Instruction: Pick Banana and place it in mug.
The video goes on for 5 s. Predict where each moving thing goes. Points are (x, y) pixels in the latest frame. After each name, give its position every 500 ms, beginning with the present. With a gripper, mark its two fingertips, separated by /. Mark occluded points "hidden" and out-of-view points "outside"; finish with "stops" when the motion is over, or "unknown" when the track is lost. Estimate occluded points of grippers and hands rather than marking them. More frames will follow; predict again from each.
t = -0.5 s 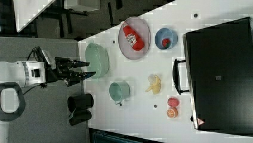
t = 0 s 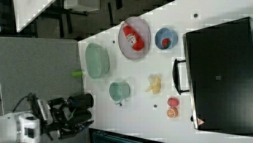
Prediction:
peeled toy banana: (154, 84) (154, 84) (154, 84) (154, 84) (153, 81) (149, 79) (135, 81) (120, 84) (95, 87) (103, 88) (110, 89)
black robot gripper: (79, 102)/(94, 121) (104, 96)/(116, 111) (128, 90)/(137, 100) (152, 84)/(158, 90) (153, 83)/(157, 86) (150, 83)/(153, 85) (135, 85)/(139, 88) (120, 87)/(125, 90) (98, 93)/(101, 95) (104, 92)/(108, 97) (110, 90)/(115, 99)

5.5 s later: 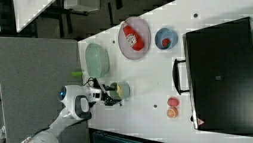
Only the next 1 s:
black robot gripper: (116, 89)/(122, 101) (103, 82)/(111, 94) (87, 75)/(94, 90)

